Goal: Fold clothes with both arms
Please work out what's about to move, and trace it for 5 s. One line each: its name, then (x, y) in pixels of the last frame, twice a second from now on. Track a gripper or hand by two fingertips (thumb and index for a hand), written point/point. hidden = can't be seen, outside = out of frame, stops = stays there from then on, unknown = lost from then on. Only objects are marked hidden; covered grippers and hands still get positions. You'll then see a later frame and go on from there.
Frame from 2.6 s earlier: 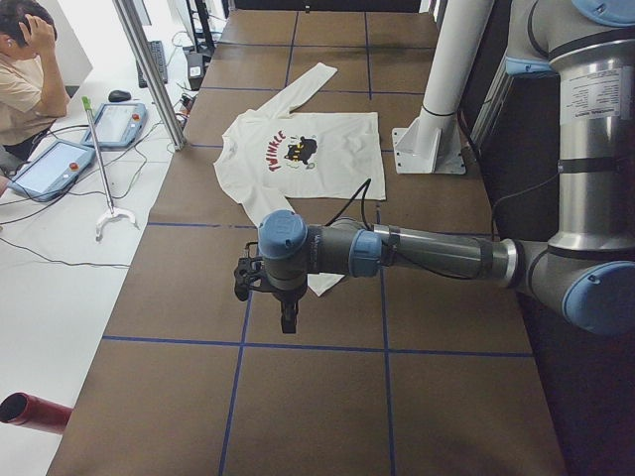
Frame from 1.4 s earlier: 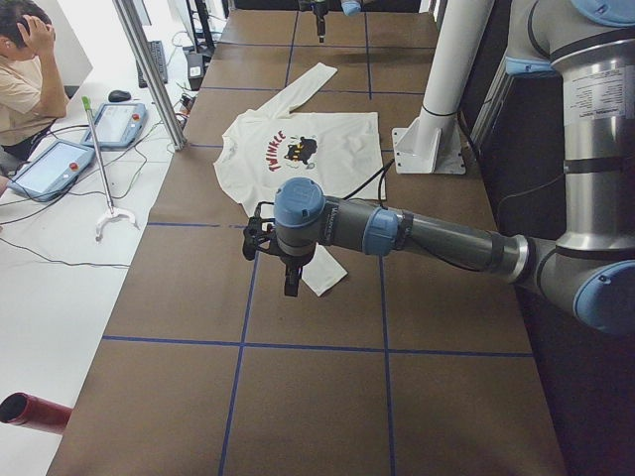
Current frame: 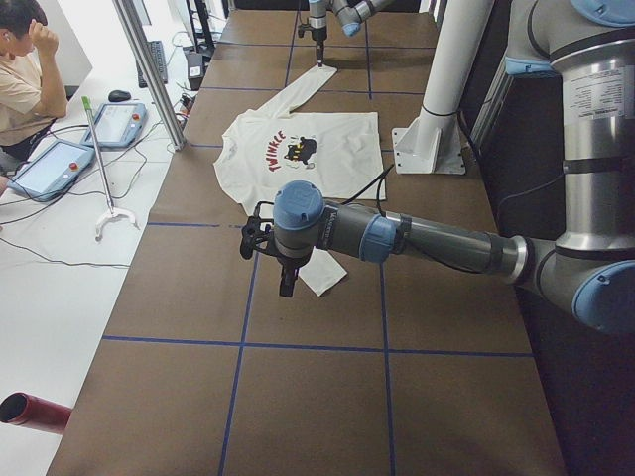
hand on the right: (33, 33)/(34, 20) (46, 54)/(52, 54) outside outside outside outside outside outside outside outside outside
robot's left gripper: (287, 289)/(295, 255) (288, 289)/(295, 254) (288, 287)/(295, 253) (286, 285)/(294, 251) (286, 286)/(294, 252) (285, 283)/(294, 249) (287, 288)/(294, 255) (303, 291)/(305, 262) (315, 299)/(319, 275) (319, 298)/(321, 282) (318, 270)/(318, 270)
robot's right gripper: (320, 67)/(321, 61) (318, 67)/(318, 66) (311, 69)/(311, 69) (291, 97)/(291, 96) (280, 151)/(280, 151) (277, 176)/(280, 173) (268, 161)/(278, 154) (272, 108)/(283, 104) (277, 88)/(287, 85) stops

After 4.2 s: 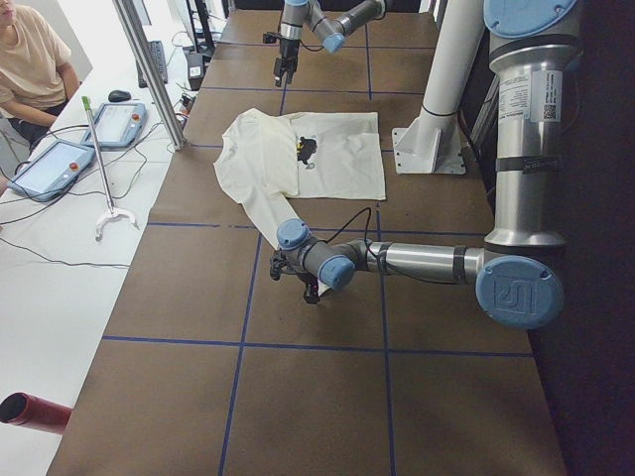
cream long-sleeved shirt: (296, 167) (296, 166) (297, 162) (298, 158) stops
robot's left gripper: (317, 300)/(321, 278) (319, 287)/(319, 281) (317, 242)/(317, 241) (295, 145)/(295, 144) (288, 99)/(288, 99) (291, 98)/(289, 92) (301, 113)/(298, 97) (295, 128)/(295, 110) (291, 137)/(292, 119) stops
robot's right gripper: (278, 87)/(287, 84) (279, 87)/(288, 84) (279, 82)/(288, 80) (283, 63)/(291, 60) (287, 46)/(293, 43) (287, 45)/(293, 41) (294, 60)/(301, 57) (332, 104)/(340, 99) (365, 120)/(371, 113) (371, 117)/(376, 110) (374, 115)/(375, 112)

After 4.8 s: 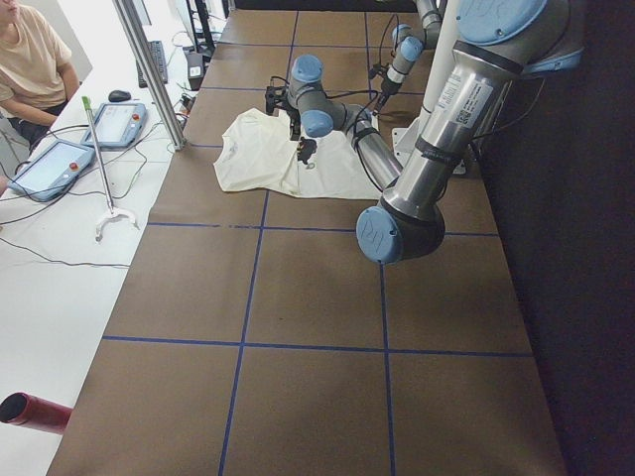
robot's left gripper: (291, 139)/(292, 120) (292, 142)/(292, 122) (326, 164)/(321, 146) (365, 183)/(356, 170) (380, 198)/(371, 187) (383, 202)/(375, 192) (383, 201)/(377, 194) (384, 202)/(379, 195) (384, 202)/(381, 198) (389, 188)/(389, 188) (400, 179)/(400, 178)
robot's right gripper: (373, 115)/(376, 110) (375, 114)/(375, 114) (377, 109)/(377, 109) (378, 109)/(378, 109) (378, 109)/(379, 109) (379, 109)/(379, 109) (379, 109)/(379, 109) (379, 109)/(379, 109) (379, 109)/(379, 109) (379, 108)/(379, 108) (381, 102)/(381, 102)

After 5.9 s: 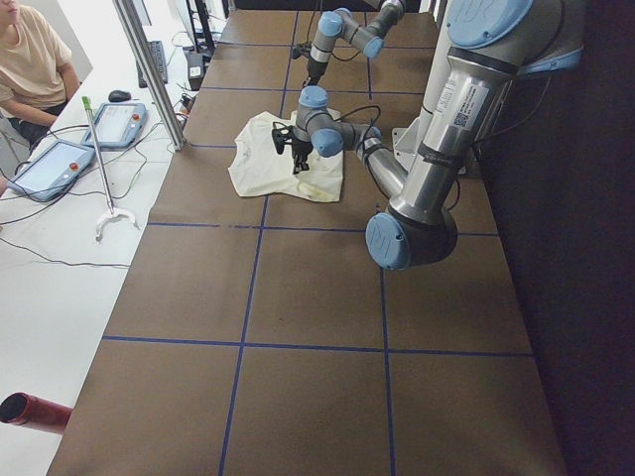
cream long-sleeved shirt: (288, 157) (282, 158) (276, 159) (273, 160) (273, 160) (273, 160) (273, 160) (273, 160) (292, 150) (314, 140) (333, 133)
robot's left gripper: (303, 172)/(303, 172) (253, 190)/(253, 190) (242, 201)/(242, 200) (240, 202)/(240, 201) (240, 200)/(239, 193) (240, 199)/(239, 192) (240, 201)/(239, 193) (240, 201)/(239, 194) (240, 203)/(239, 195) (240, 199)/(239, 192) (250, 174)/(249, 162)
robot's right gripper: (311, 98)/(311, 98) (270, 103)/(270, 103) (254, 106)/(255, 106) (252, 110)/(252, 110) (256, 113)/(259, 110) (283, 112)/(288, 108) (297, 113)/(303, 109) (303, 118)/(308, 114) (309, 118)/(309, 118) (336, 104)/(336, 104) (396, 96)/(396, 96)

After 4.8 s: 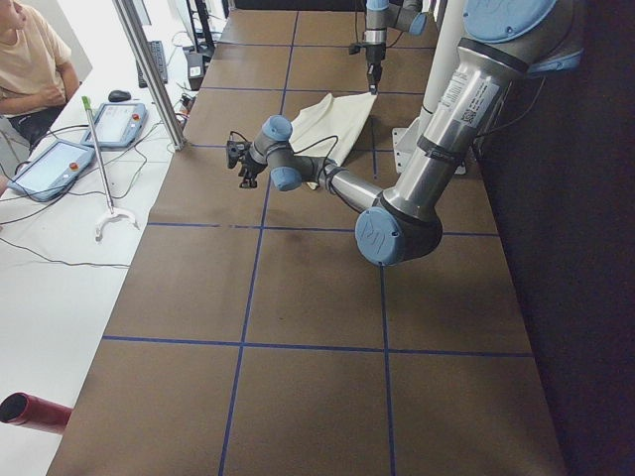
cream long-sleeved shirt: (326, 134) (341, 133) (350, 132) (350, 132) (350, 132) (349, 133) (333, 141) (317, 149) (305, 156) stops
robot's left gripper: (241, 189)/(240, 179) (268, 159)/(267, 145) (312, 163)/(304, 142) (338, 172)/(329, 156) (341, 177)/(334, 165) (339, 177)/(336, 172) (332, 178)/(332, 178) (296, 181)/(295, 181) (241, 176)/(241, 173) (262, 165)/(258, 149) (270, 167)/(266, 151)
robot's right gripper: (369, 95)/(369, 95) (409, 100)/(410, 99) (377, 94)/(386, 89) (343, 84)/(354, 80) (340, 85)/(351, 81) (340, 86)/(351, 81) (341, 86)/(351, 82) (340, 86)/(350, 82) (337, 91)/(347, 88) (327, 113)/(336, 107) (331, 134)/(334, 123)

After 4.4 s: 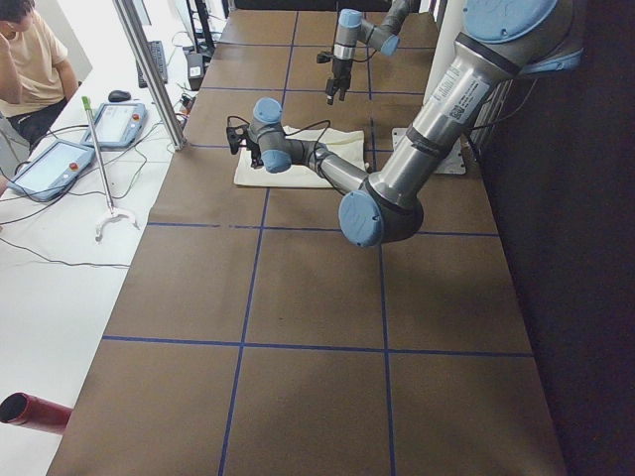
robot's left gripper: (254, 166)/(251, 151) (270, 167)/(266, 150) stops
robot's right gripper: (329, 106)/(339, 102) (329, 131)/(333, 121) (338, 138)/(336, 124) (344, 142)/(340, 127) (344, 133)/(338, 118) (347, 124)/(341, 110) (348, 131)/(352, 120) (352, 140)/(357, 133) (354, 142)/(361, 136) stops

